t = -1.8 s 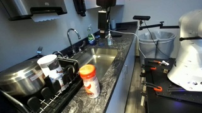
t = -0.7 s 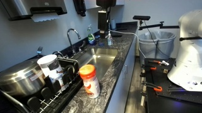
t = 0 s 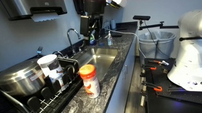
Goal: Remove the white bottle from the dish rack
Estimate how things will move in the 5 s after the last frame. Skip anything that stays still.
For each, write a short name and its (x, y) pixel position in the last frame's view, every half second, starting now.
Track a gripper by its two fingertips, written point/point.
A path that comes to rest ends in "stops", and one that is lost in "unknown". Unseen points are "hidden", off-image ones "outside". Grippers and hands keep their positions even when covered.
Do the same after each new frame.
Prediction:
white sugar canister: (54, 73) (54, 73) (54, 73) (54, 73) (54, 73) (54, 73) (54, 73) (54, 73) (51, 70) (42, 53) (34, 49)
gripper: (96, 39)/(87, 45) (78, 42)/(65, 47) (71, 42)/(57, 48) (70, 44)/(55, 49) (65, 51)/(49, 57) (60, 56)/(44, 63) (55, 59)/(39, 67) (55, 60)/(39, 68) (51, 57)/(37, 67) (41, 37)/(23, 45) (33, 26)/(5, 29)

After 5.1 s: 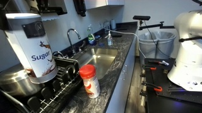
white sugar canister: (31, 48) (46, 62) (62, 81) (63, 94) (64, 95) (64, 102) (65, 108) (67, 110) (67, 111) (66, 111) (65, 112)
gripper: (33, 26)/(2, 29) (46, 38)/(14, 44) (61, 57)/(38, 71) (60, 71)/(38, 89) (61, 72)/(41, 90) (61, 79)/(41, 100) (62, 88)/(43, 111) (65, 89)/(50, 112) (68, 92)/outside (65, 95)/outside (65, 95)/outside

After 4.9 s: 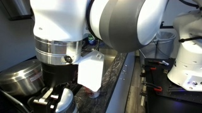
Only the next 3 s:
gripper: (65, 95)/outside (65, 94)/outside (61, 92)/outside (53, 82)/outside (68, 70)/(46, 99) (89, 48)/(78, 65) (99, 43)/(89, 52)

